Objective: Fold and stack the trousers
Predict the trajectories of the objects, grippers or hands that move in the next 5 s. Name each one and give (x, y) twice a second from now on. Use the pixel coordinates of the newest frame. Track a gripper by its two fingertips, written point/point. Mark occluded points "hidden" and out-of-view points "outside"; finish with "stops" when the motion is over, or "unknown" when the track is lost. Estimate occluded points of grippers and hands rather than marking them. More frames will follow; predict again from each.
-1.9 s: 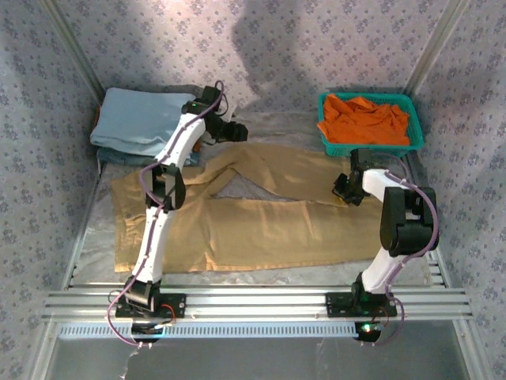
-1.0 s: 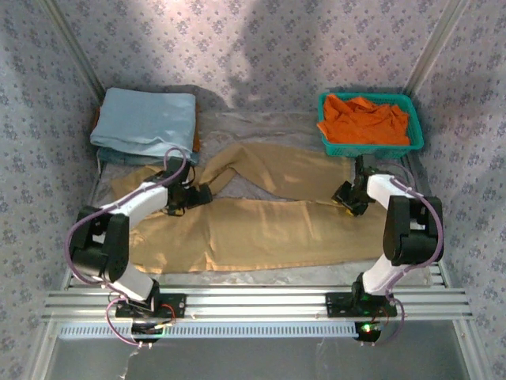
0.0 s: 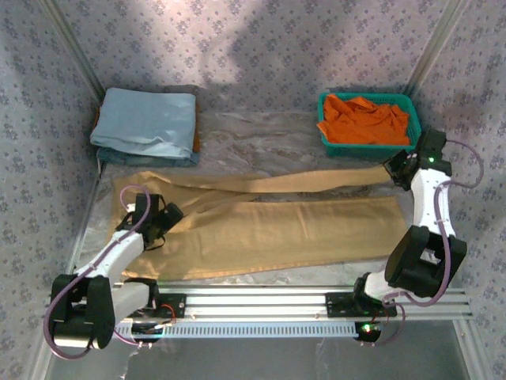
tan trousers: (247, 222) (247, 221) (247, 222) (247, 222) (246, 220) (245, 218) (244, 217) (243, 216) (242, 216) (232, 218) (225, 221)
robot's left gripper: (155, 232)/(175, 214) (156, 224)/(173, 206) (173, 169)/(191, 155) (186, 177)/(194, 171) (187, 177)/(187, 177) (175, 157)/(175, 157) (178, 149)/(178, 149) (173, 165)/(195, 150) (175, 218)/(193, 199) (149, 225)/(163, 202) (196, 177)/(215, 170)
robot's right gripper: (390, 170)/(390, 170) (390, 168)/(391, 168) (381, 163)/(381, 163) (380, 163)/(381, 163) (382, 161)/(383, 161) (393, 164)/(393, 164) (386, 142)/(387, 142) (364, 140)/(375, 151) (315, 213)/(323, 217) (288, 238)/(295, 240) (318, 189)/(329, 196)

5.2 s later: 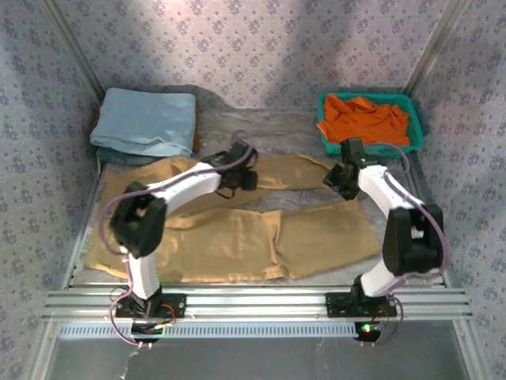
robot's left gripper: (237, 181)/(250, 182) (246, 192)/(257, 197) (247, 197)/(247, 197) (242, 192)/(242, 192) (243, 205)/(243, 205) (243, 206)/(243, 206) (246, 204)/(246, 204) (247, 207)/(262, 214) (188, 179)/(208, 173) (179, 191)/(195, 180) (178, 190)/(194, 176)
robot's right gripper: (329, 183)/(340, 192) (331, 180)/(337, 186) (332, 180)/(333, 181) (334, 151)/(335, 152) (336, 163)/(347, 171) (333, 192)/(342, 197) (355, 185)/(355, 185) (376, 183)/(384, 192) (313, 172)/(313, 172) (296, 175)/(296, 175) (295, 167)/(298, 167)

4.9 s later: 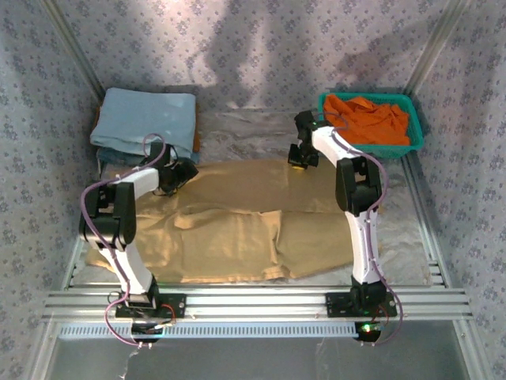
tan trousers: (231, 221) (231, 220) (233, 219) (237, 220) (240, 220) (243, 220) (244, 220) (245, 220) (247, 221) (250, 222) (252, 223)
robot's left gripper: (179, 188)/(194, 174) (168, 202)/(186, 186) (165, 210)/(184, 193) (171, 211)/(187, 193) (173, 209)/(189, 191) (177, 209)/(192, 190) (179, 207)/(193, 189) (179, 208)/(193, 189) (179, 204)/(193, 185) (174, 195)/(188, 175) (179, 197)/(193, 177)
robot's right gripper: (297, 166)/(297, 167) (316, 196)/(316, 196) (315, 228)/(316, 228) (348, 247)/(348, 247) (366, 222)/(366, 222) (377, 235)/(377, 236) (394, 239)/(394, 239) (367, 224)/(368, 224) (383, 229)/(383, 229) (349, 186)/(349, 187) (358, 198)/(358, 198)

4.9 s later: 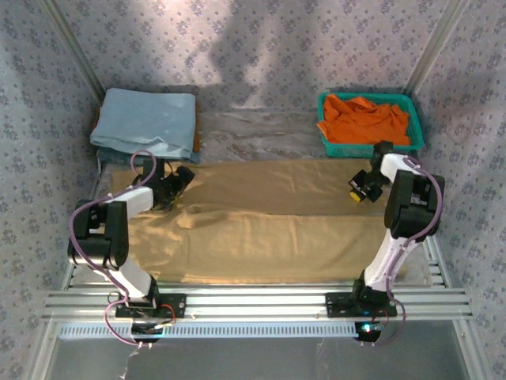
robot's left gripper: (177, 198)/(191, 178) (175, 198)/(190, 178) (152, 217)/(166, 193) (139, 238)/(149, 212) (112, 259)/(115, 233) (112, 267)/(114, 250) (117, 272)/(118, 264) (119, 253)/(119, 253) (126, 247)/(126, 247) (123, 241)/(123, 241) (123, 236)/(123, 236)
robot's right gripper: (354, 197)/(355, 197) (354, 198)/(354, 198) (346, 232)/(346, 232) (345, 220)/(345, 220) (320, 213)/(321, 214) (318, 216)/(319, 217) (320, 218)/(325, 222) (367, 229)/(374, 244) (383, 264)/(385, 279) (388, 263)/(392, 277) (389, 266)/(389, 267)

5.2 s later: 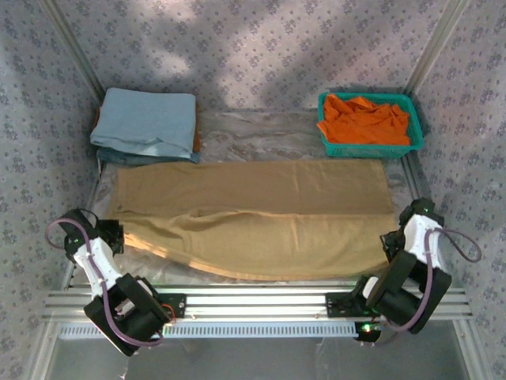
tan trousers: (256, 217) (255, 198) (249, 187) (247, 186) (248, 187) (250, 188) (255, 212) (253, 217) stops
robot's left gripper: (122, 231)/(122, 231) (110, 190)/(110, 190) (116, 151)/(116, 151) (120, 156)/(121, 153) (126, 168)/(136, 147) (157, 198)/(157, 198) (143, 232)/(143, 232) (144, 206)/(144, 206) (167, 201)/(167, 201) (167, 201)/(167, 201) (177, 199)/(177, 199)
robot's right gripper: (389, 260)/(389, 260) (400, 213)/(400, 213) (390, 169)/(390, 169) (382, 162)/(382, 163) (363, 148)/(372, 158) (279, 194)/(279, 194) (286, 224)/(286, 224) (326, 188)/(337, 195) (358, 187)/(364, 194) (359, 185)/(364, 190) (348, 173)/(355, 179)

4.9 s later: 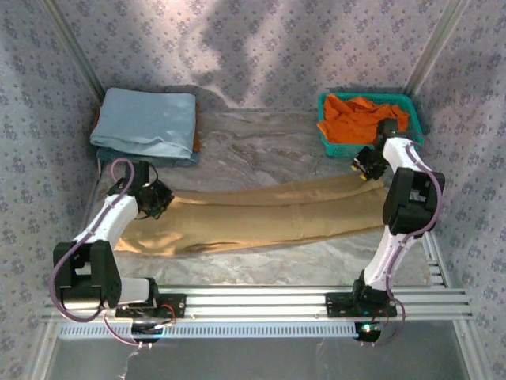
robot's left gripper: (171, 201)/(171, 201) (198, 199)/(198, 199) (200, 207)/(200, 207) (199, 215)/(199, 215) (206, 195)/(206, 195) (235, 203)/(235, 203) (247, 192)/(247, 192) (243, 193)/(243, 193) (200, 199)/(205, 195) (194, 197)/(198, 194) (191, 195)/(197, 187)
robot's right gripper: (355, 169)/(361, 174) (305, 193)/(320, 207) (299, 184)/(312, 198) (295, 166)/(307, 179) (299, 152)/(312, 164) (282, 193)/(282, 193) (276, 186)/(277, 186) (280, 185)/(281, 185) (323, 183)/(326, 185) (300, 178)/(302, 179) (303, 178)/(306, 179)

